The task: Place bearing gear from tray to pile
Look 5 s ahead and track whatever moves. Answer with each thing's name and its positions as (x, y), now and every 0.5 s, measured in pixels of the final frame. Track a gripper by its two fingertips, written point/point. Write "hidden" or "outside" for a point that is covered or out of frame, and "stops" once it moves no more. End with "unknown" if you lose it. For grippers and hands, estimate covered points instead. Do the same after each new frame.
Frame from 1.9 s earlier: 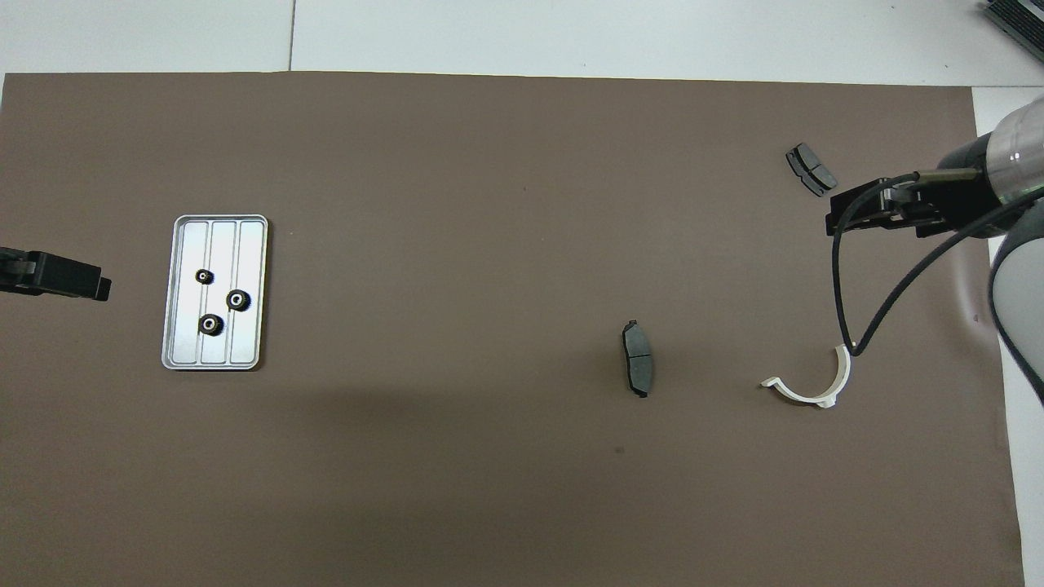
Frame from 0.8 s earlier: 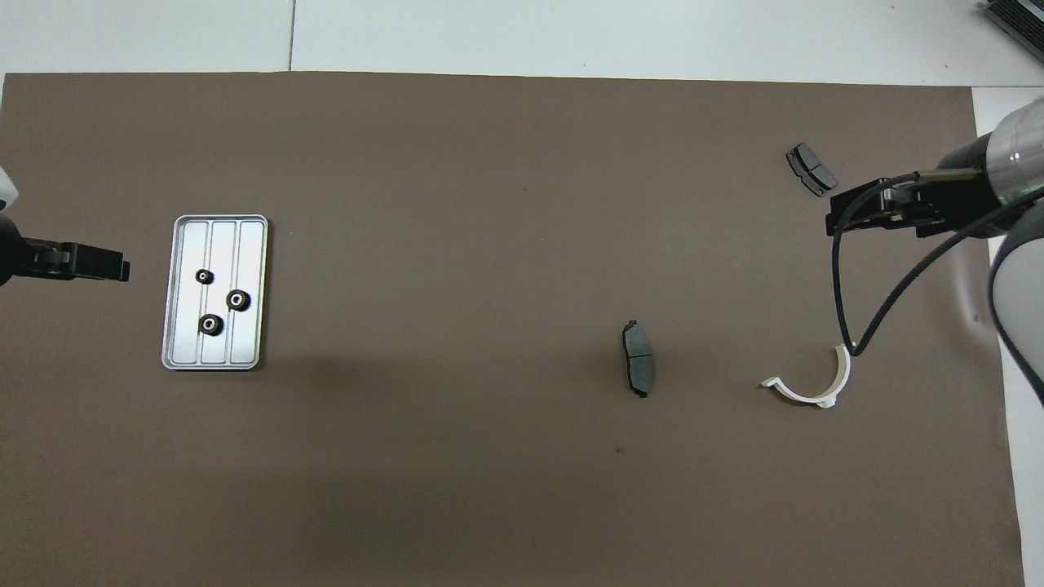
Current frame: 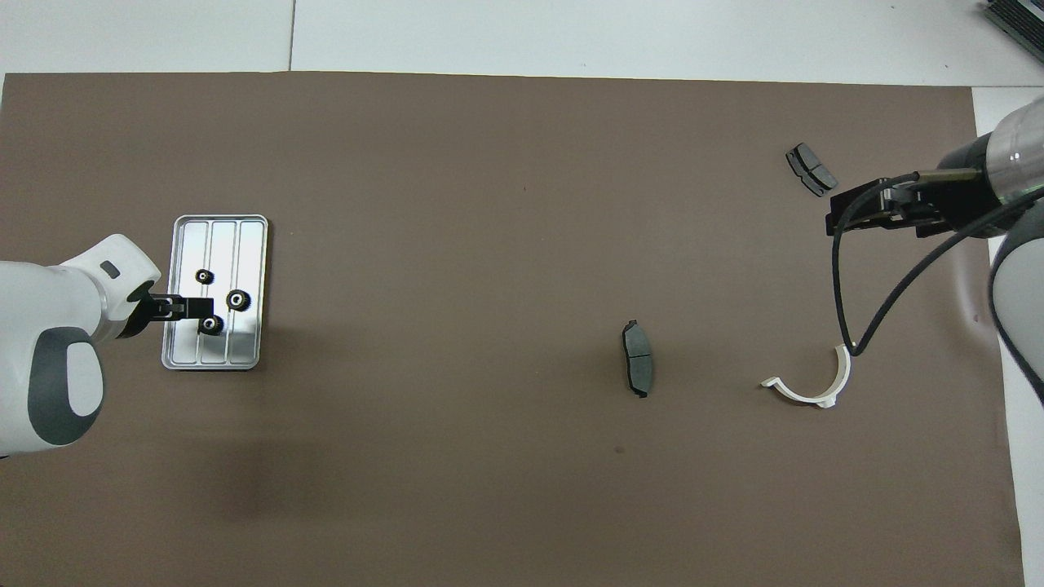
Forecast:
black bearing gear: (210, 324) (210, 324) (210, 324) (208, 324) (231, 308) (325, 266) hidden hidden (506, 269) stops
robot's left gripper: (207, 307)/(146, 307) (218, 312)/(178, 312) (226, 314)/(190, 316) (220, 314)/(200, 315) (198, 296)/(176, 296) (310, 241)/(288, 247) (478, 262)/(460, 271) (511, 255)/(494, 264) (507, 246)/(466, 271) (339, 205)/(285, 238) (240, 233)/(187, 263)

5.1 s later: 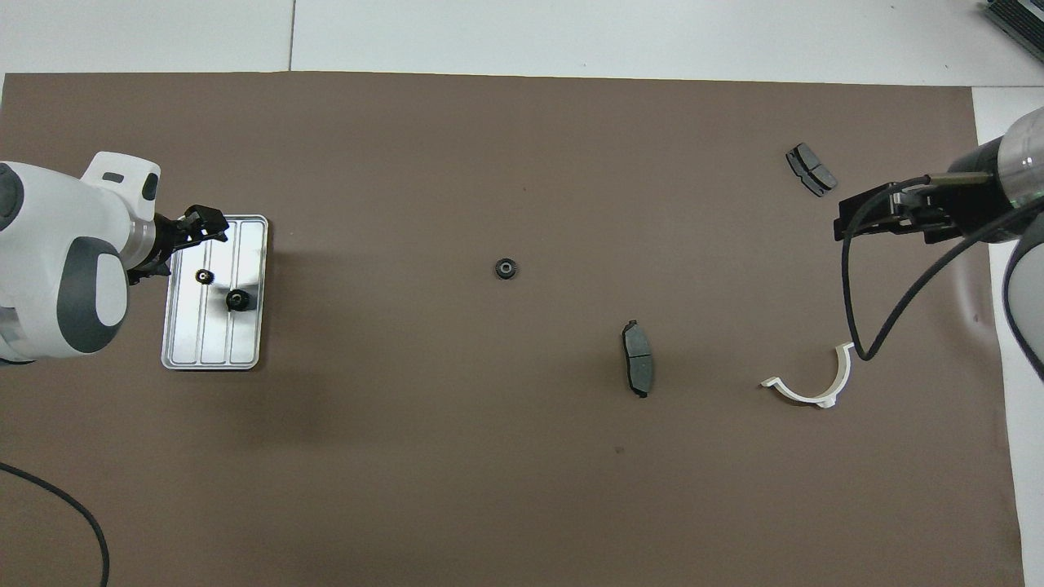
small black bearing gear: (204, 276) (204, 276) (204, 275) (187, 265) (171, 254) stops
robot's left gripper: (221, 237)/(168, 268) (216, 254)/(179, 277) (220, 264)/(193, 281) (213, 268)/(201, 276) (176, 252)/(161, 261) stops
robot's right gripper: (925, 234)/(840, 232) (919, 229)/(836, 228) (850, 220)/(766, 226) (688, 195)/(611, 201) (558, 210)/(492, 219) (527, 222)/(469, 227) (540, 248)/(485, 251) (544, 270)/(492, 268) (531, 265)/(492, 264) (528, 267)/(493, 265) (525, 271)/(502, 270)

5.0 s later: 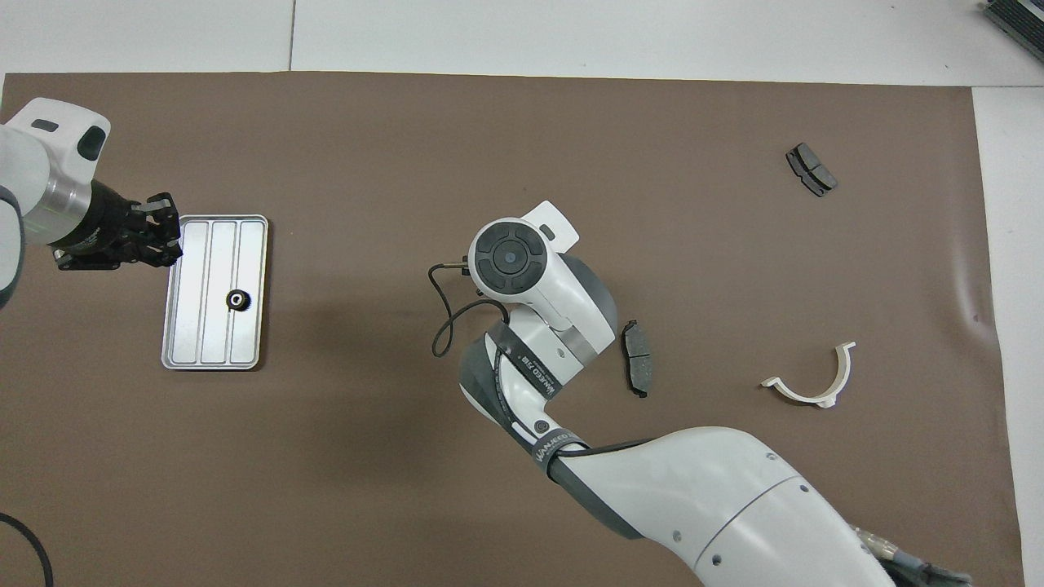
small black bearing gear: (173, 251) (265, 251) (396, 251) hidden hidden (506, 271) (506, 271) (506, 271) hidden hidden hidden
robot's left gripper: (177, 250)/(160, 259) (209, 240)/(193, 248) (399, 244)/(386, 255) (500, 255)/(490, 265) (513, 256)/(499, 270) (430, 213)/(392, 263) (244, 233)/(197, 280) (237, 272)/(196, 316) (242, 285)/(216, 312) (248, 290)/(227, 312) (237, 279)/(222, 294)
robot's right gripper: (524, 271)/(504, 270) (549, 254)/(529, 252) (674, 195)/(652, 194) (800, 195)/(779, 190) (835, 232)/(814, 226) (837, 245)/(792, 230) (741, 196)/(683, 187) (596, 217)/(539, 220) (535, 259)/(481, 268) (536, 255)/(493, 264) (527, 262)/(495, 268)

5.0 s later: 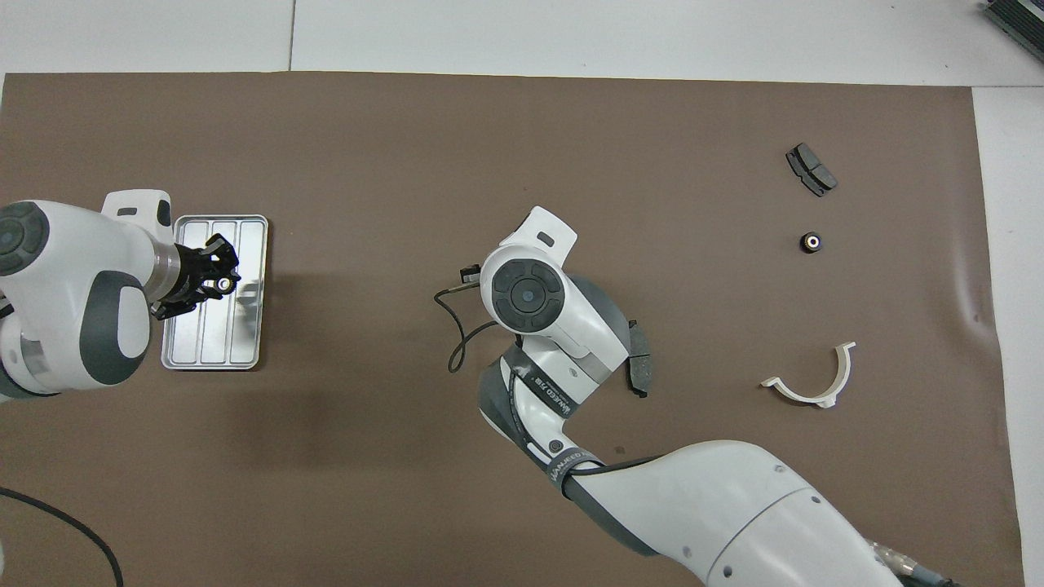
black bearing gear: (225, 284) (195, 261) (207, 258) (235, 245) (351, 242) (457, 254) hidden hidden hidden (516, 256) hidden
robot's left gripper: (235, 276)/(220, 292) (210, 253)/(191, 270) (222, 252)/(202, 269) (243, 239)/(220, 254) (353, 230)/(332, 244) (512, 261)/(495, 275) (532, 247)/(516, 261) (527, 245)/(511, 262) (515, 232)/(476, 274) (351, 203)/(293, 243) (241, 231)/(171, 234)
robot's right gripper: (526, 262)/(495, 268) (522, 266)/(501, 269) (520, 266)/(506, 267) (557, 225)/(543, 226) (683, 165)/(668, 165) (766, 135)/(752, 135) (777, 135)/(729, 134) (710, 143)/(661, 142) (671, 147)/(622, 150) (556, 197)/(509, 206) (532, 250)/(491, 261)

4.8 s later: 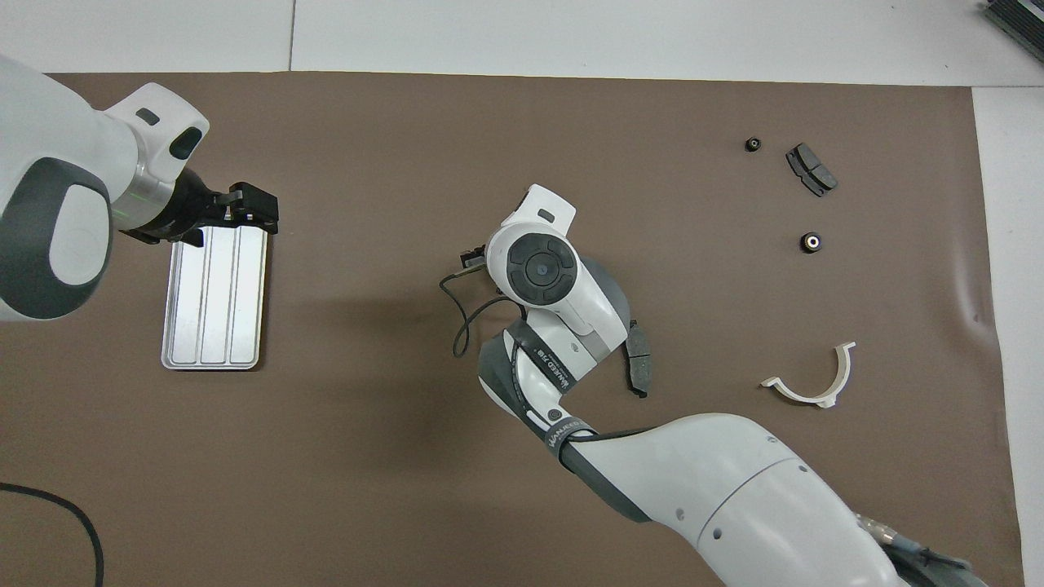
robot's left gripper: (278, 226)/(210, 240) (160, 233)/(90, 232) (110, 241)/(30, 235) (180, 241)/(97, 236) (178, 263)/(96, 259) (148, 283)/(59, 277) (137, 280)/(47, 275) (137, 282)/(47, 277) (136, 282)/(47, 278) (137, 285)/(47, 281) (138, 291)/(48, 286)
robot's right gripper: (530, 241)/(486, 253) (533, 257)/(502, 266) (531, 257)/(511, 262) (606, 206)/(586, 209) (727, 181)/(706, 182) (738, 196)/(717, 197) (744, 200)/(710, 200) (789, 200)/(724, 199) (819, 210)/(745, 208) (908, 215)/(827, 207) (923, 226)/(838, 219)

